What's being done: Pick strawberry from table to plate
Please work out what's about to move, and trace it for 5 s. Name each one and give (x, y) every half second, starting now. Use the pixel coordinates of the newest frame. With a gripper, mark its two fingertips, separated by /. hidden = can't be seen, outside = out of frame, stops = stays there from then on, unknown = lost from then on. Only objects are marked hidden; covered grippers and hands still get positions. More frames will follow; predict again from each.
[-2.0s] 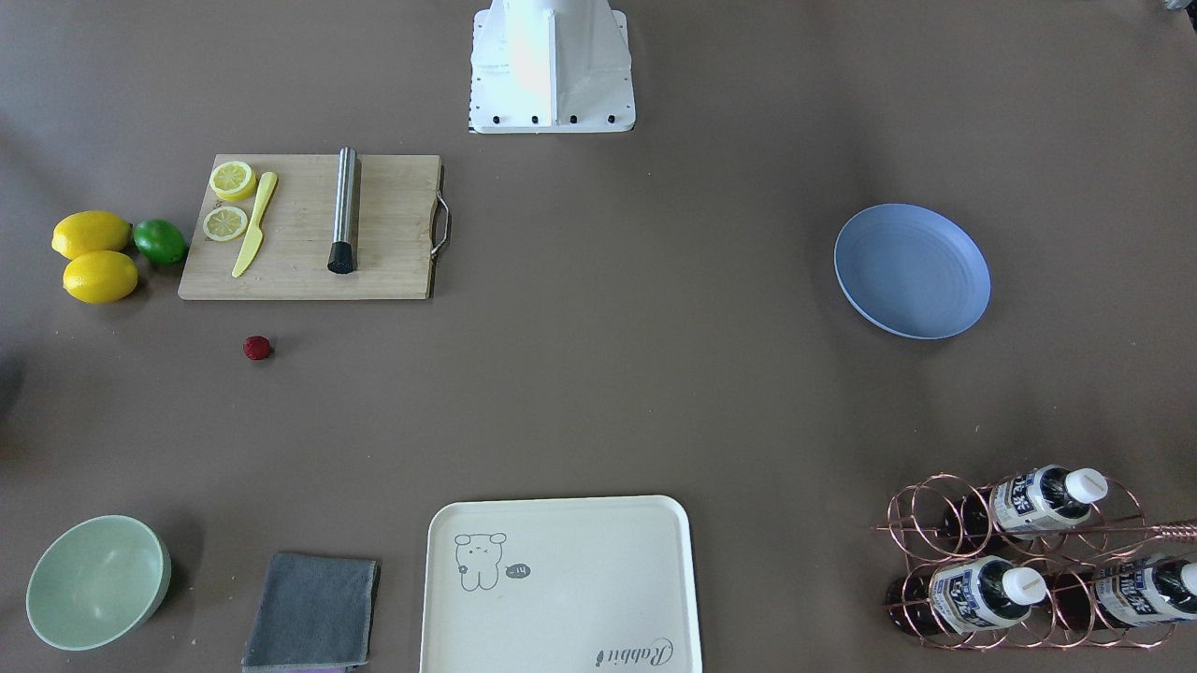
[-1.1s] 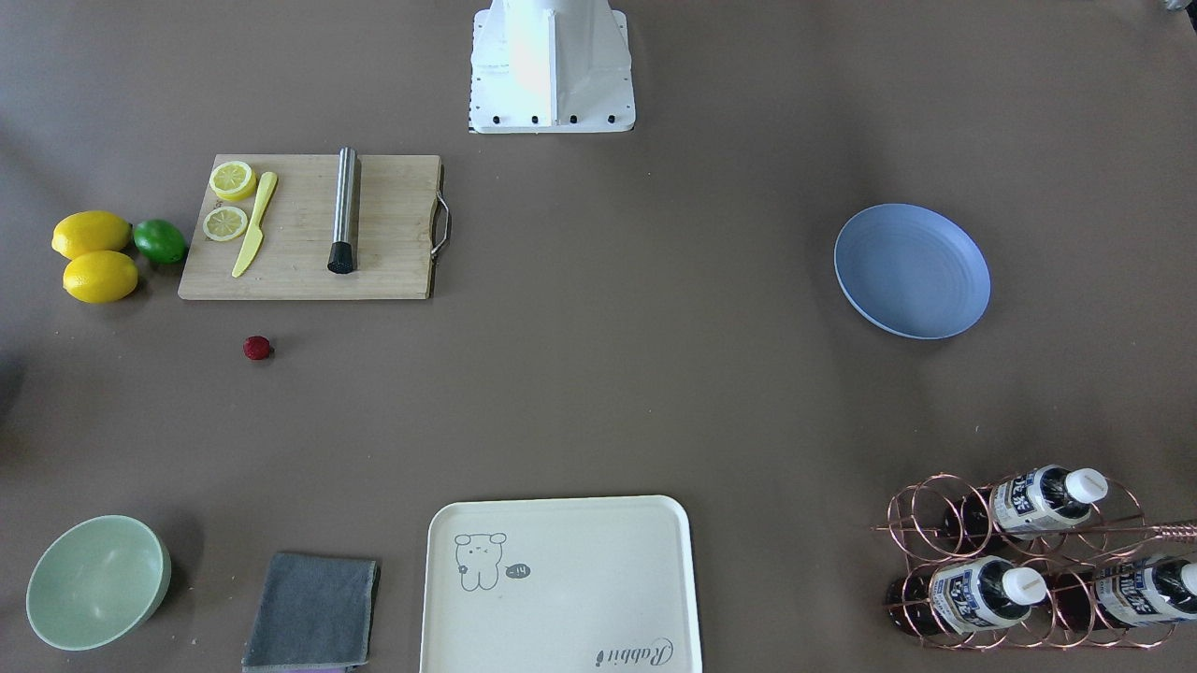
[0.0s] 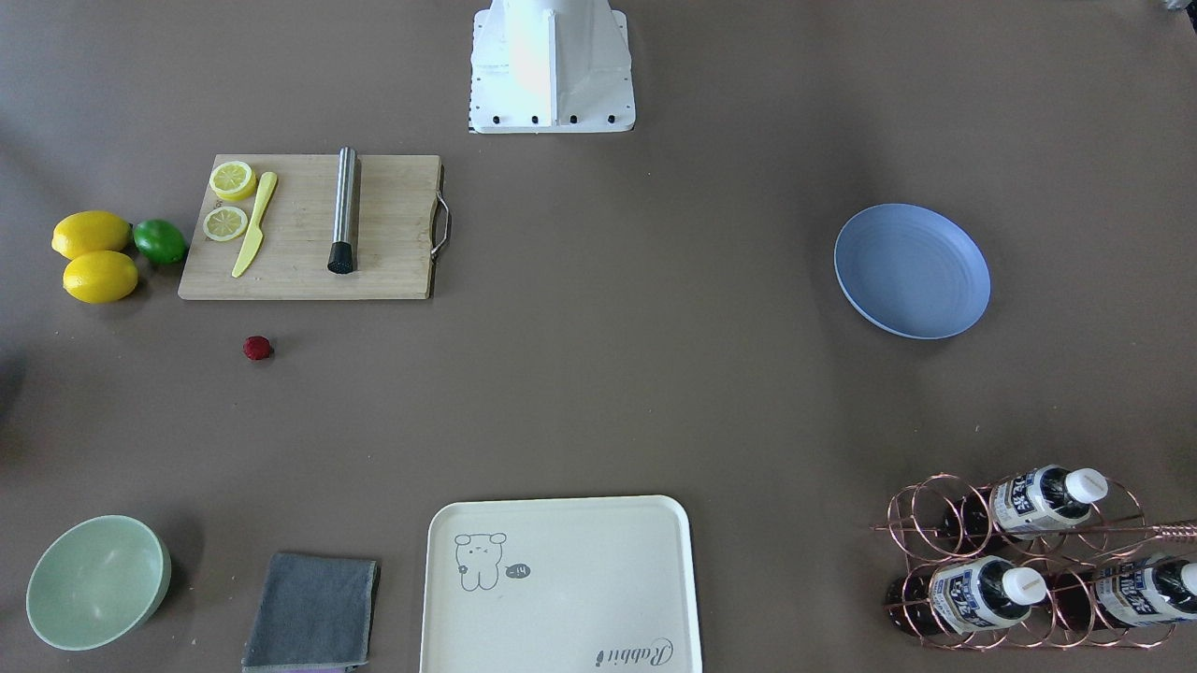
blue plate: (913, 271) (913, 271) (913, 271) (913, 271) (913, 271) (913, 271) (913, 271) (889, 280) (859, 293) (815, 307) (721, 325)
robot's left gripper: outside outside outside/(1195, 226) (1155, 280)/(1092, 248) (1064, 298)/(1008, 273) (1019, 293)/(974, 271) (999, 291)/(958, 271) (976, 292)/(961, 284) (953, 297)/(951, 296) (890, 324)/(889, 323) (746, 345)/(744, 344)

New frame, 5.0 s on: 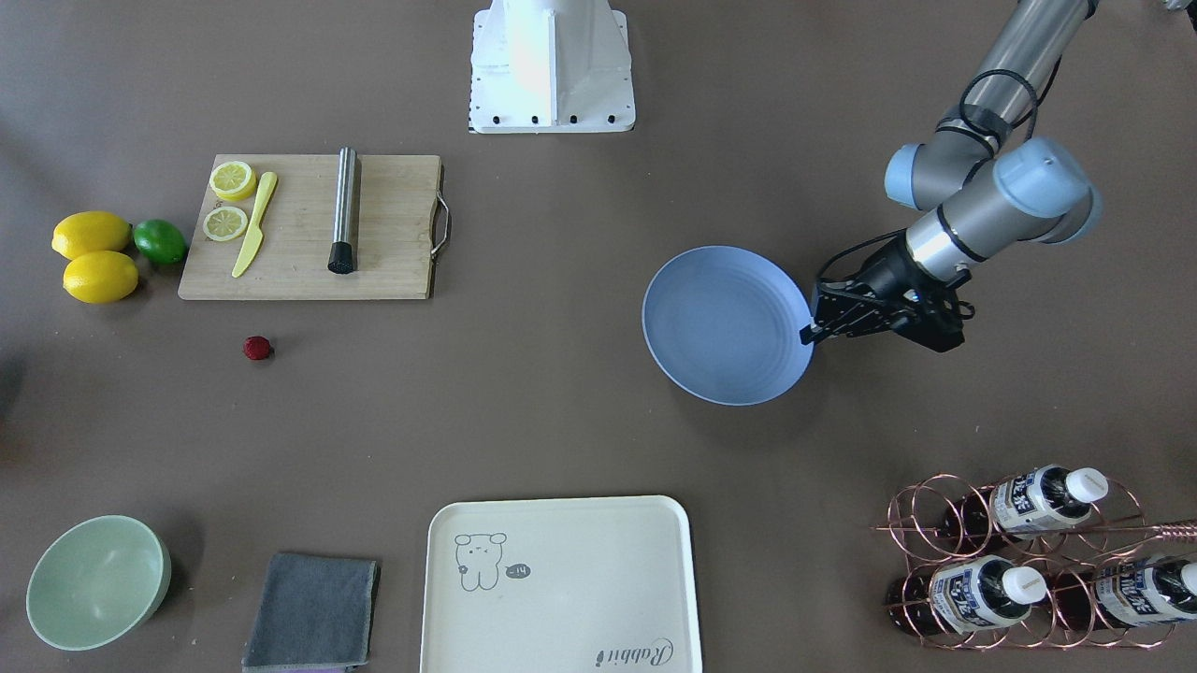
blue plate: (728, 325) (625, 325) (553, 326) stops
robot's left gripper: (756, 345)/(754, 345) (647, 340)/(645, 339) (631, 340)/(625, 338) (689, 345)/(634, 328) (871, 353)/(811, 329) (1123, 346)/(1051, 318) outside outside stops
robot's right gripper: outside outside outside outside (8, 328)/outside (140, 355)/(67, 352) (229, 356)/(158, 354) (277, 355)/(207, 353) (283, 347)/(219, 344) (285, 347)/(226, 344) (284, 351)/(233, 347)

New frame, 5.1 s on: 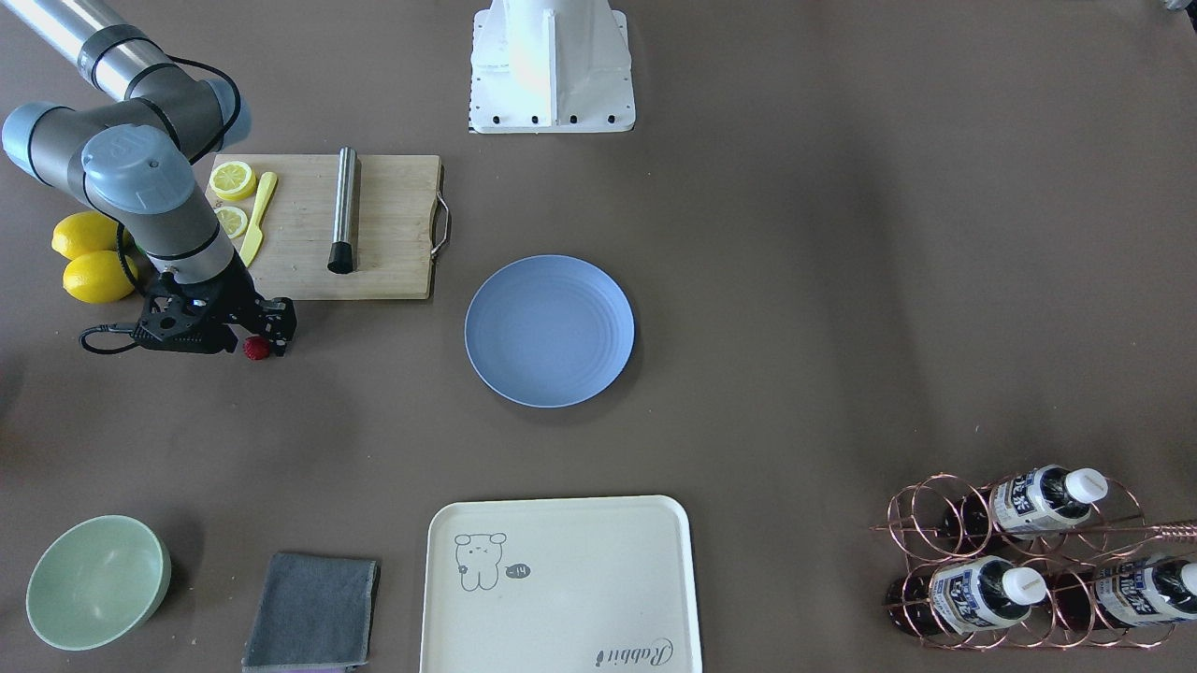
red strawberry: (258, 348) (277, 344) (296, 339) (368, 333) (461, 326) (537, 320) stops
robot's right gripper: (284, 351)/(237, 347) (285, 347)/(261, 345) (324, 341)/(302, 338) (425, 327)/(404, 320) (533, 335)/(514, 325) (551, 325)/(533, 315) (550, 326)/(532, 316) (558, 332)/(524, 314) (563, 338)/(506, 310) (449, 383)/(382, 354) (174, 395)/(86, 387)

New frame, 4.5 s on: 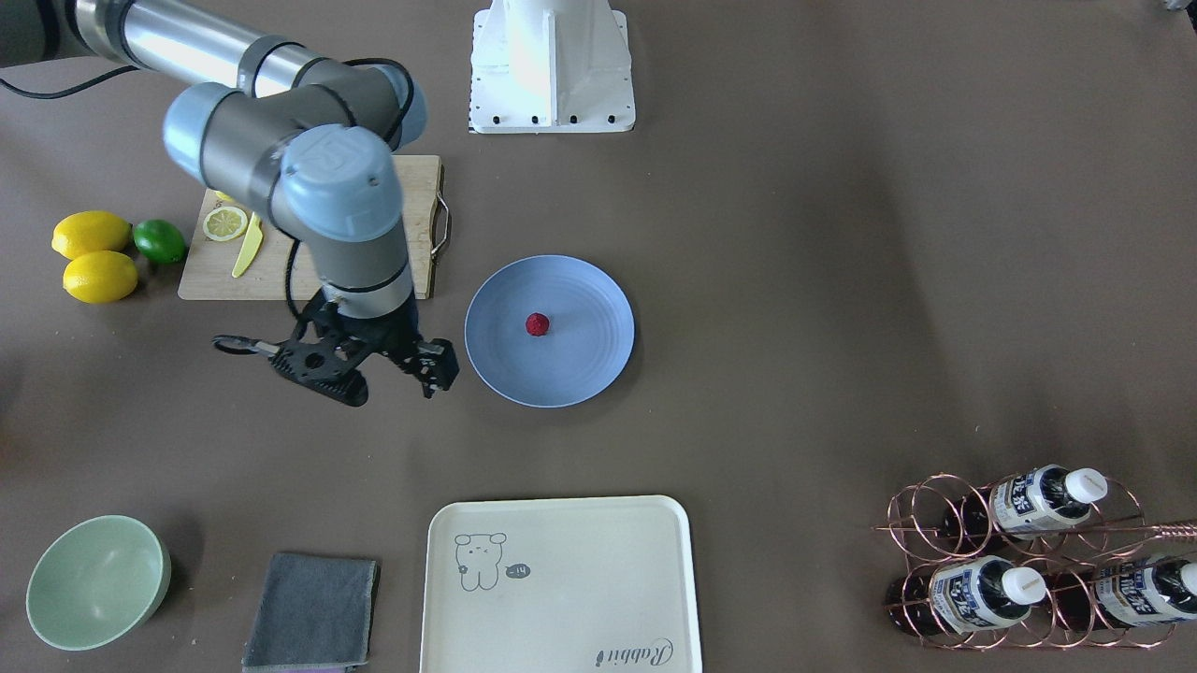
robot's right gripper: (429, 389)/(360, 361) (153, 390)/(64, 383) outside outside outside outside stops

